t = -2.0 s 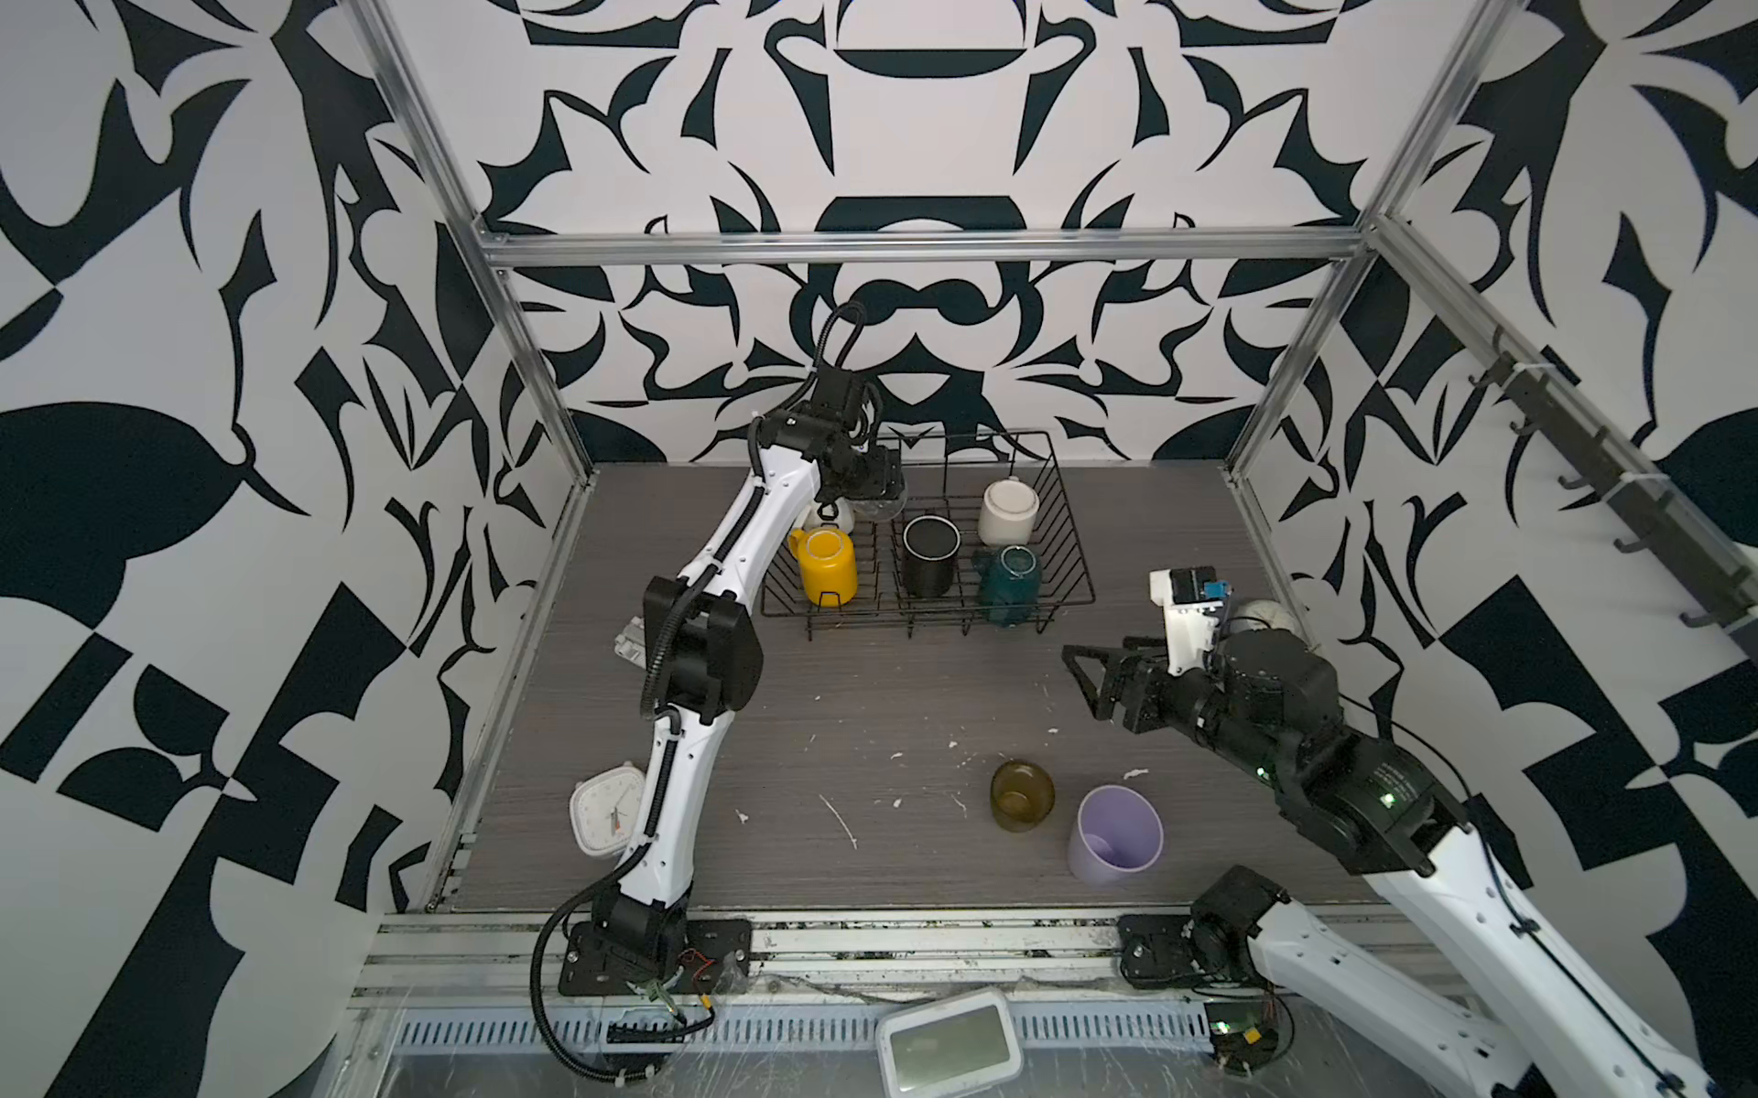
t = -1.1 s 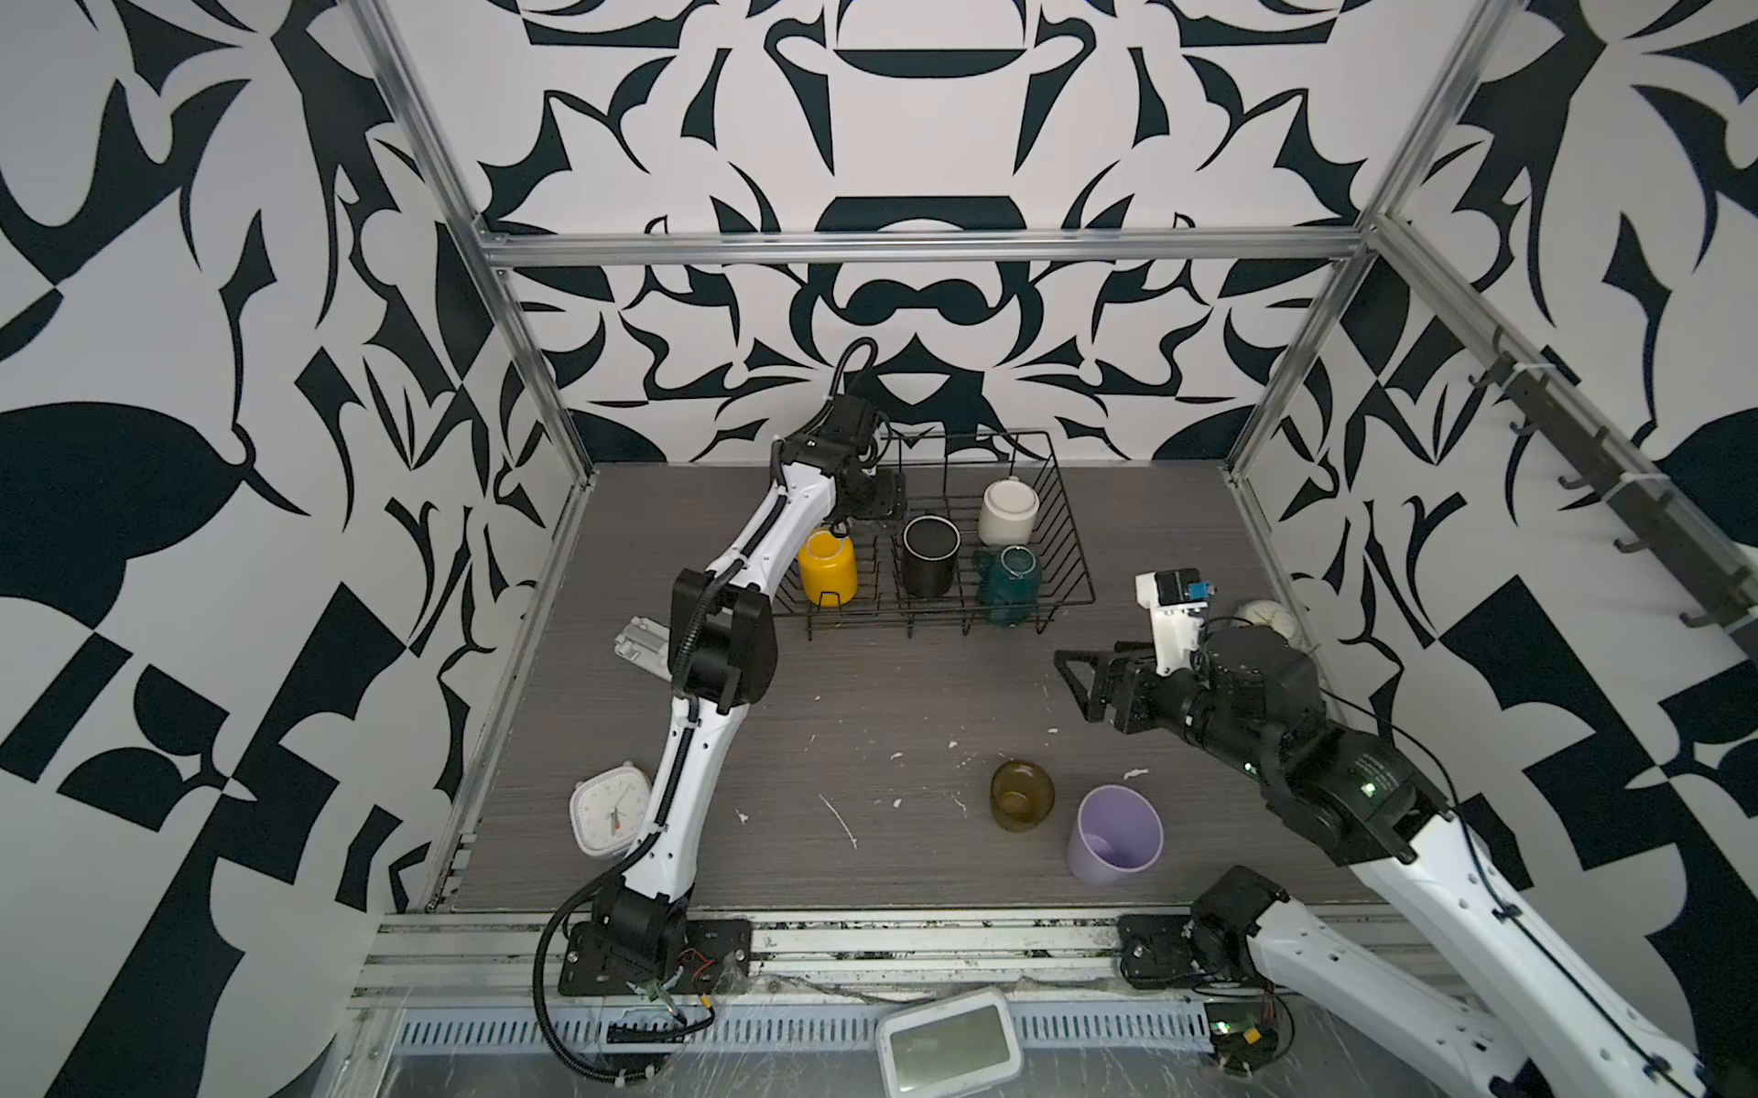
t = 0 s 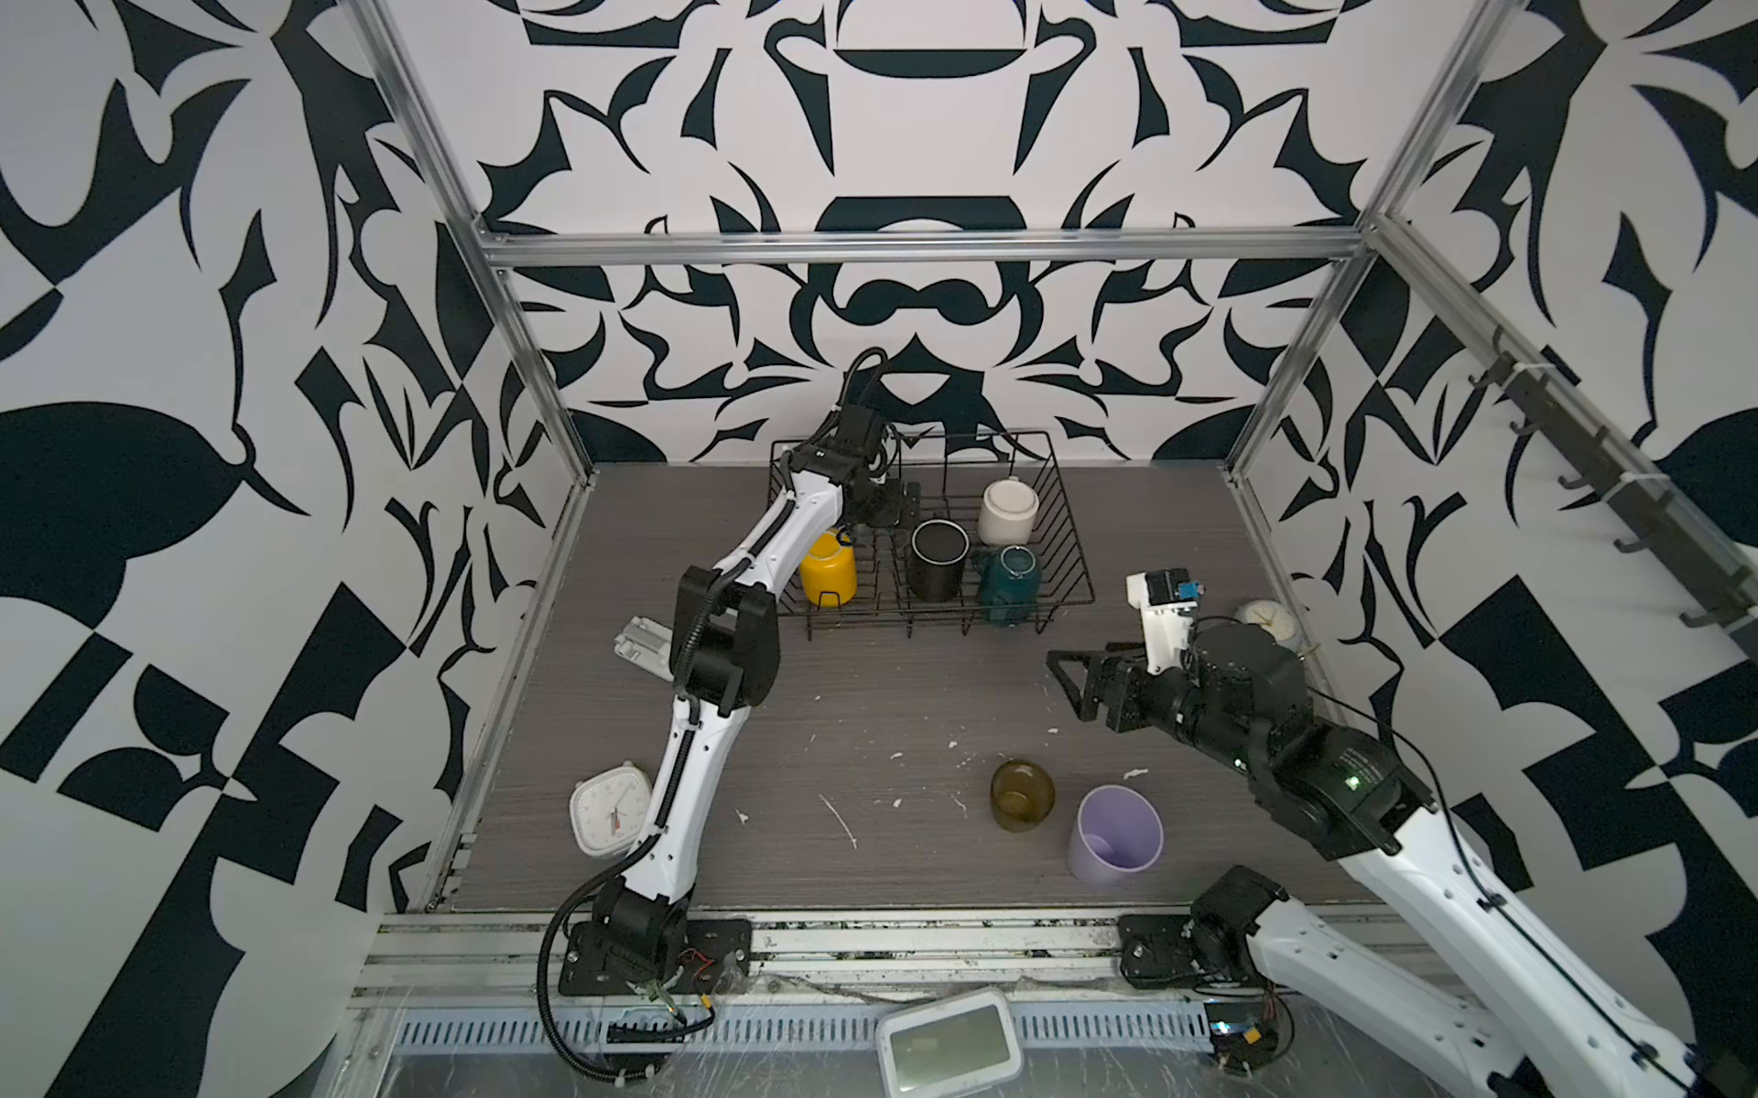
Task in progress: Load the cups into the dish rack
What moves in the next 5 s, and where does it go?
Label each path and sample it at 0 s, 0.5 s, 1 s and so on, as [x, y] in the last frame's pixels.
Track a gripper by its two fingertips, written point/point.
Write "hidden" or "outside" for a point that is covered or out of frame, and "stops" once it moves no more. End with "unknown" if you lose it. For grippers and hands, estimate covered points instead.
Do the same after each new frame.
purple plastic cup: [1115, 832] [1115, 832] [1115, 832] [1115, 832] [1115, 832] [1115, 832] [1113, 828] [1127, 766] [1068, 670] [984, 612] [932, 590]
robot's left gripper: [860, 511]/[914, 513] [840, 479]/[899, 480] [785, 423]/[841, 406] [724, 457]/[794, 450] [705, 485]/[779, 484] [702, 484]/[777, 484] [702, 484]/[777, 484] [701, 484]/[777, 485] [745, 494]/[809, 497] [820, 529]/[853, 547] [841, 534]/[856, 565]
robot's right gripper: [1049, 657]/[1101, 650] [1061, 661]/[1114, 658] [1081, 691]/[1126, 690] [1081, 747]/[1126, 741] [1128, 789]/[1172, 789] [1129, 821]/[1171, 821] [1127, 818]/[1142, 819] [1149, 770]/[1153, 770] [1096, 665]/[1099, 666] [1000, 598]/[1002, 598] [952, 581]/[954, 581]

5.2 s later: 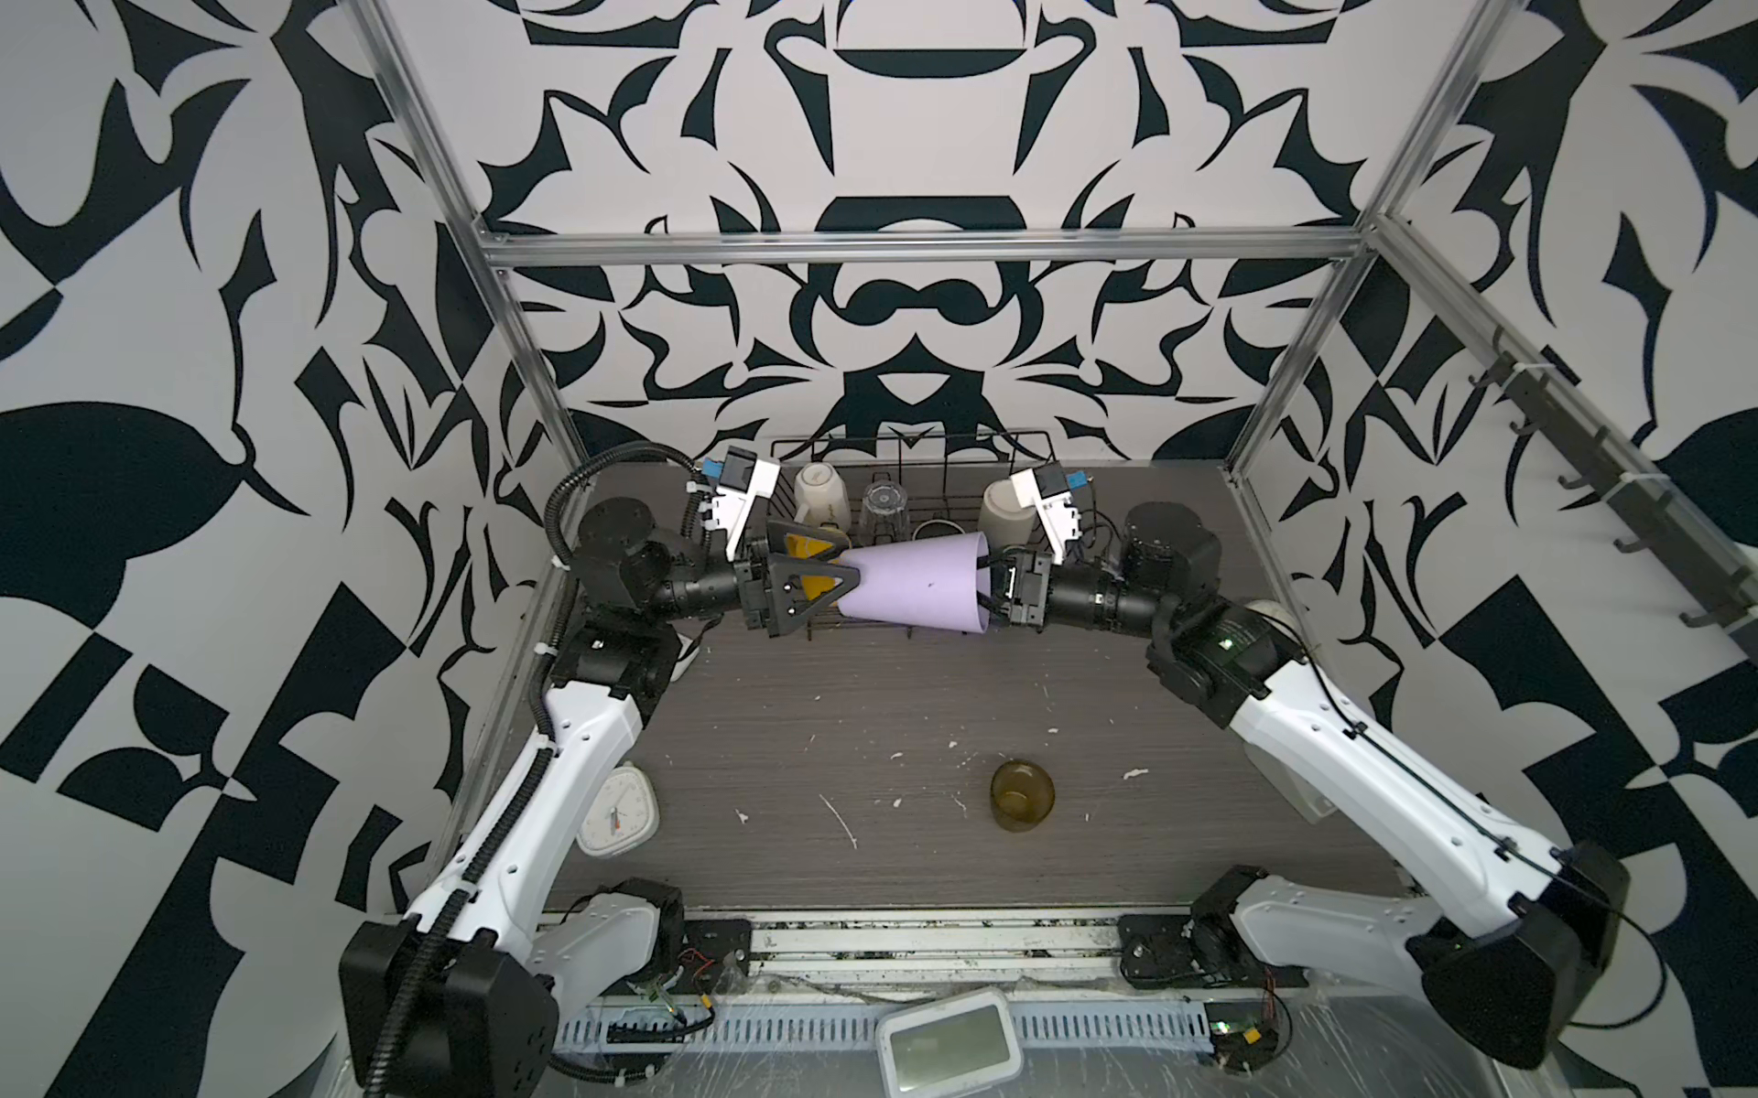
purple plastic cup: [915, 582] [892, 573] [872, 571] [858, 571] [862, 567] [858, 543] [852, 500] [862, 518] [871, 540] [879, 556] [880, 560]
robot's left gripper: [848, 540]/[860, 573] [861, 553]/[868, 590] [864, 555]/[870, 592] [865, 561]/[869, 589] [867, 564]/[871, 592] [845, 524]/[865, 557] [813, 502]/[856, 506] [823, 510]/[872, 517] [840, 519]/[887, 530] [849, 542]/[893, 557] [854, 540]/[898, 555]
robot's right gripper: [946, 575]/[948, 575] [926, 563]/[926, 564] [905, 564]/[906, 564] [887, 567]/[887, 567] [887, 565]/[889, 567] [969, 550]/[988, 554] [1068, 605]/[1124, 610] [1085, 639]/[1145, 644] [1096, 654]/[1156, 659] stops

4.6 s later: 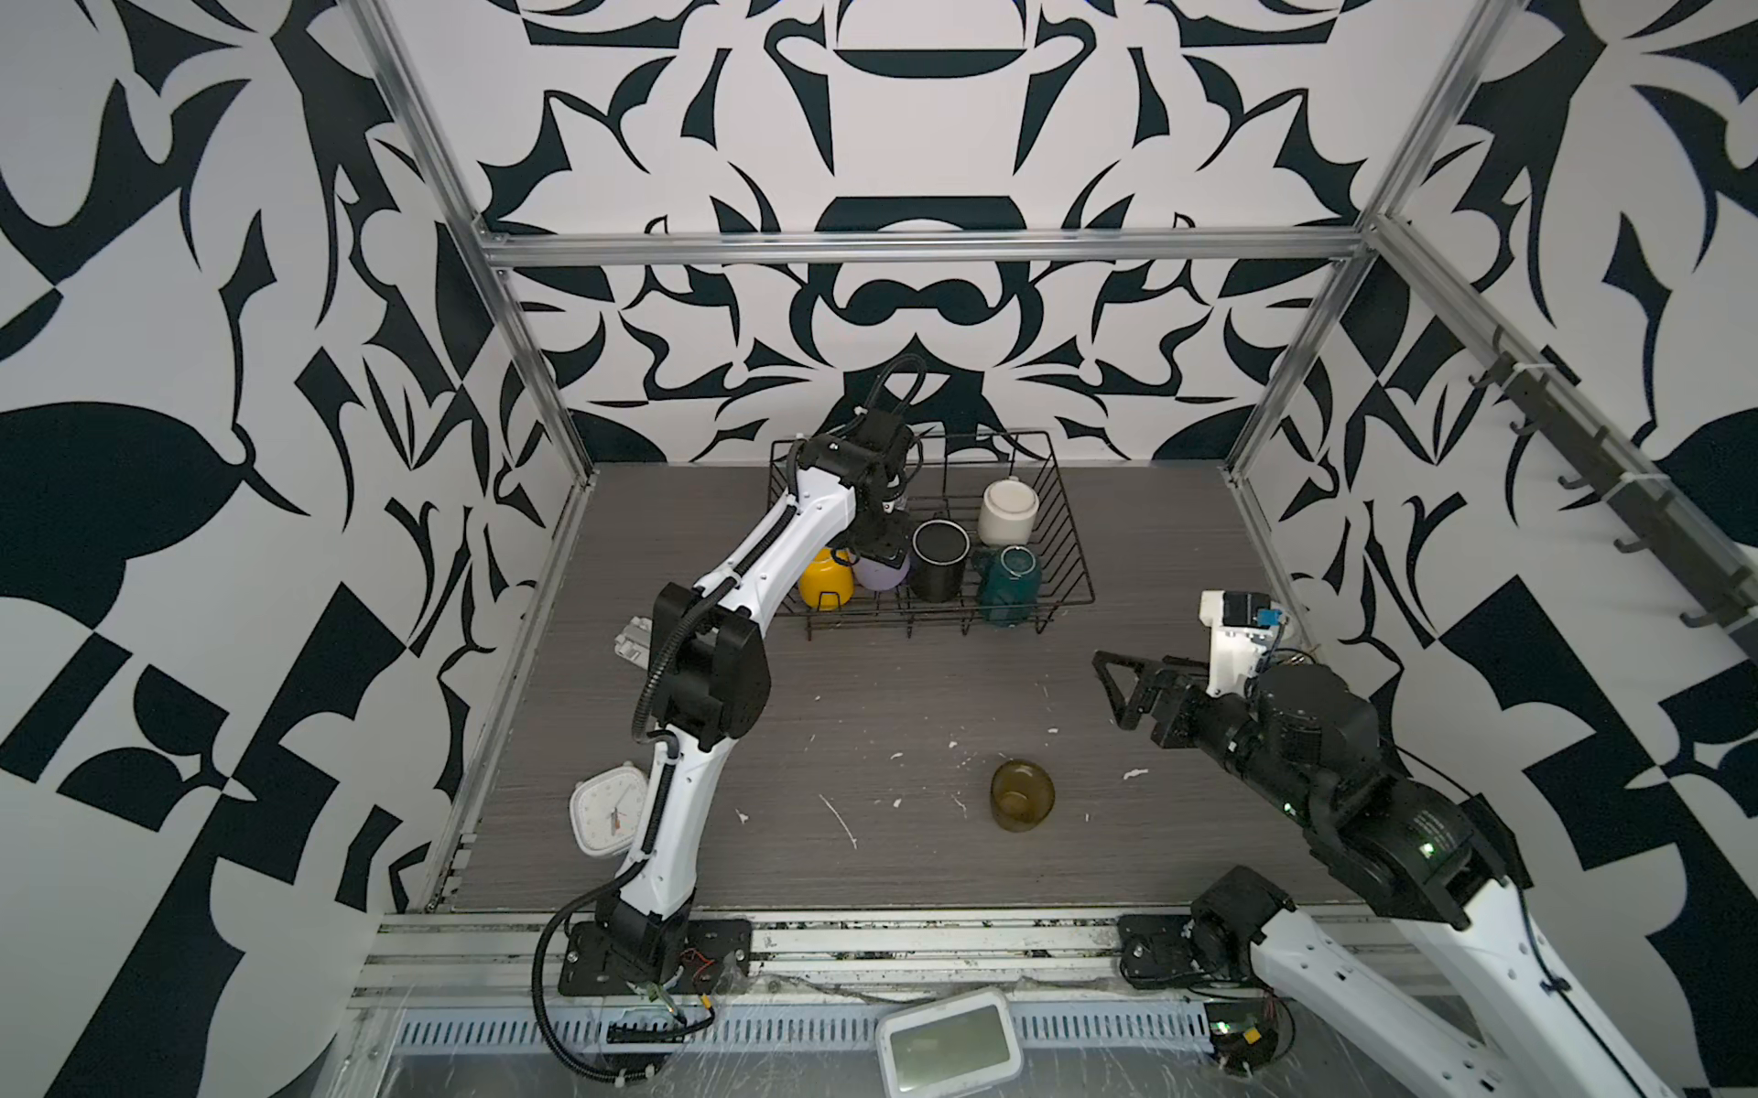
amber glass cup: [1022, 793] [1022, 793] [1022, 793] [1022, 793] [1022, 793] [1022, 793] [1022, 793] [1019, 786] [1014, 761] [990, 677] [930, 639]
robot's left gripper: [850, 541]/[894, 556] [855, 539]/[898, 554] [854, 539]/[906, 557] [849, 539]/[908, 560] [834, 507]/[900, 523] [796, 470]/[872, 476] [729, 489]/[810, 485] [691, 520]/[771, 509] [684, 539]/[753, 518] [803, 562]/[838, 557] [848, 571]/[860, 588]
robot's right gripper: [1093, 656]/[1153, 661] [1088, 661]/[1149, 667] [1085, 664]/[1145, 669] [1082, 665]/[1141, 670] [1075, 678]/[1133, 682] [1054, 743]/[1098, 741] [1040, 784]/[1073, 779] [1039, 783]/[1054, 781] [1041, 771]/[1042, 771] [1026, 669]/[1027, 669] [951, 633]/[952, 634]

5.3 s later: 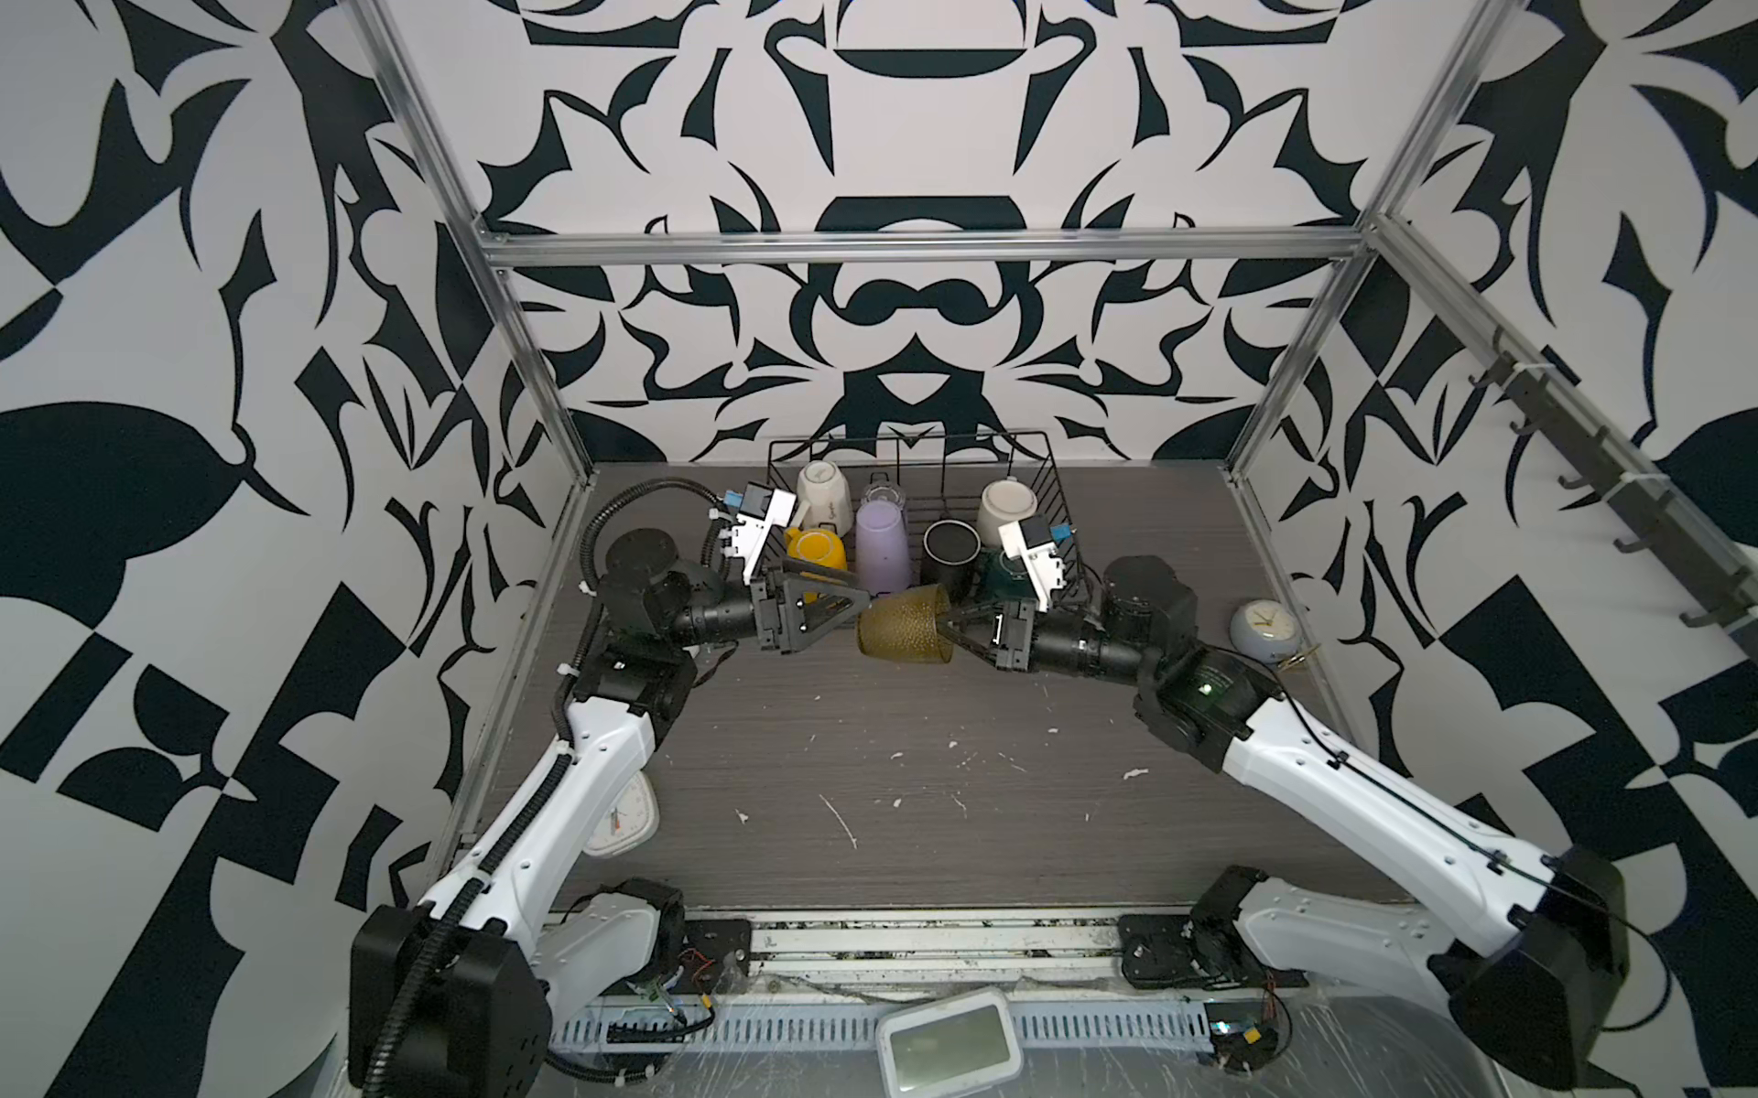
amber glass cup: [906, 626] [896, 612] [885, 602] [880, 597] [877, 596] [878, 598] [880, 586] [876, 547] [895, 536] [922, 559] [920, 569]
robot's left gripper: [860, 579]/[870, 596] [871, 585]/[879, 606] [878, 590]/[883, 612] [879, 588]/[883, 608] [879, 587]/[883, 605] [880, 586]/[884, 603] [876, 577]/[885, 593] [855, 533]/[880, 542] [872, 539]/[911, 542] [900, 551]/[944, 565] [885, 557]/[926, 580]
robot's right gripper: [936, 623]/[937, 623] [923, 612]/[924, 612] [914, 599]/[915, 599] [904, 596]/[904, 596] [902, 596]/[903, 596] [905, 599]/[906, 599] [921, 602]/[924, 603] [987, 601]/[1008, 604] [1096, 628]/[1142, 632] [1104, 641]/[1158, 645] [1106, 646]/[1162, 650]

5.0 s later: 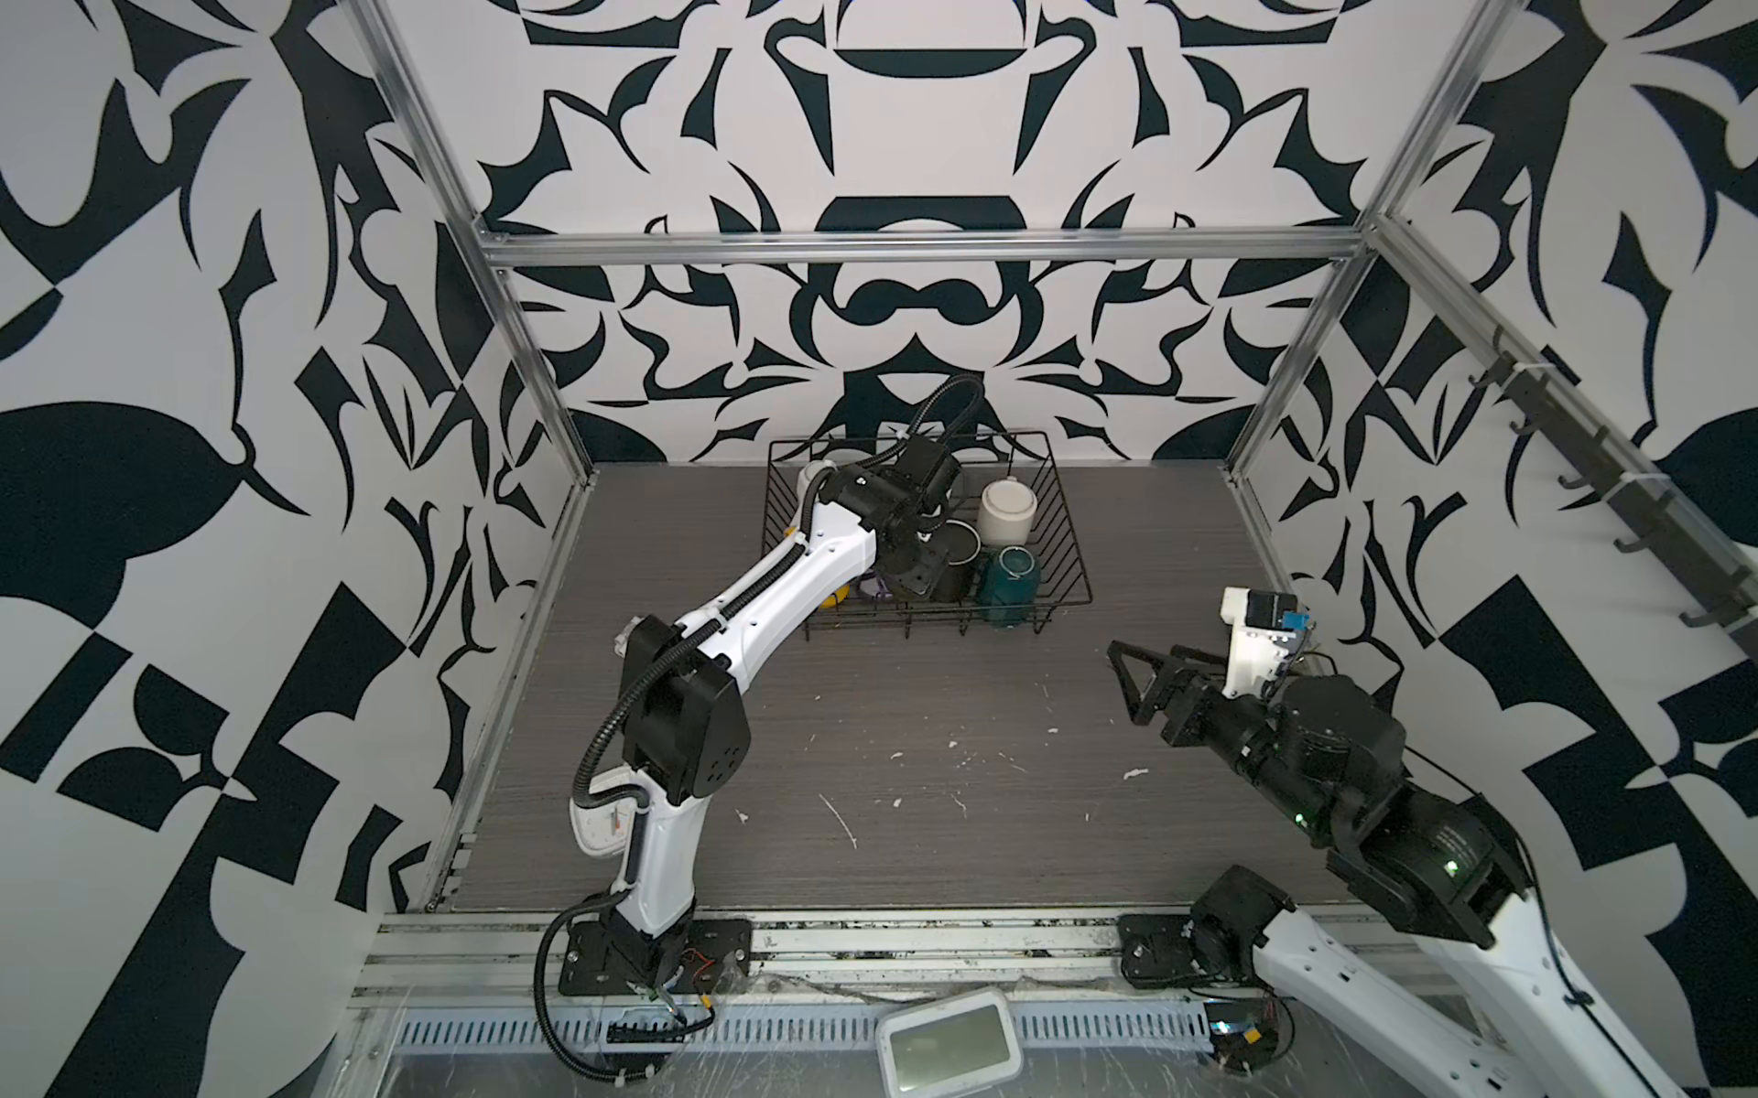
robot's left gripper: [886, 556]/[927, 579] [889, 557]/[927, 582] [895, 561]/[932, 587] [900, 562]/[936, 587] [908, 571]/[945, 595] [914, 571]/[952, 593] [914, 578]/[952, 597] [907, 575]/[954, 596] [901, 572]/[960, 597] [897, 560]/[955, 583] [831, 505]/[905, 521]
robot's right gripper: [1106, 645]/[1162, 650] [1106, 646]/[1161, 650] [1106, 645]/[1161, 650] [1105, 647]/[1160, 651] [1104, 649]/[1160, 654] [1105, 650]/[1160, 654] [1104, 651]/[1160, 655] [1104, 650]/[1160, 655] [1105, 652]/[1161, 656] [1105, 652]/[1161, 656] [1028, 618]/[1077, 615]

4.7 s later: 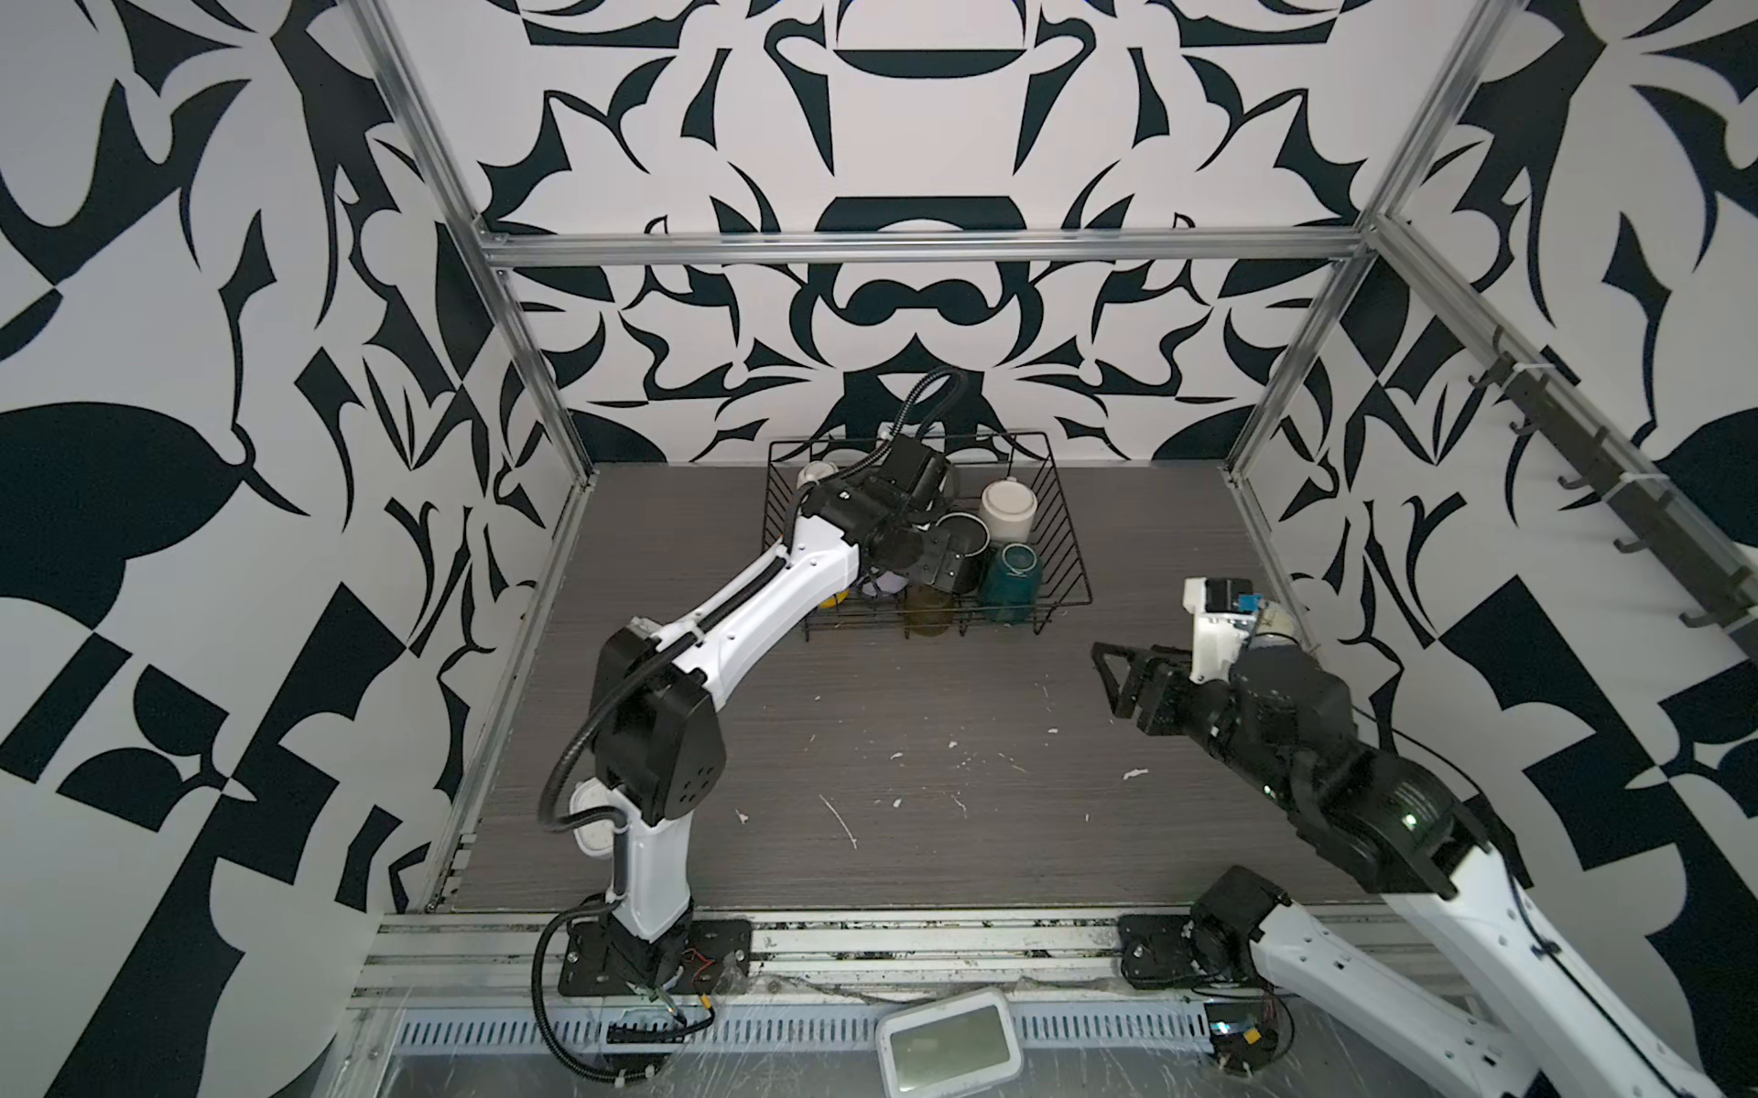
robot's left gripper: [888, 541]/[952, 563] [714, 511]/[793, 507] [607, 565]/[685, 538] [589, 578]/[665, 546] stops
robot's right gripper: [1090, 649]/[1141, 652] [988, 617]/[1034, 611] [938, 600]/[982, 587] [932, 601]/[974, 585] [930, 599]/[972, 582] [923, 588]/[963, 572] [921, 575]/[962, 560] [925, 564]/[966, 550] [928, 555]/[969, 542] [929, 568]/[970, 554] [926, 578]/[968, 564]

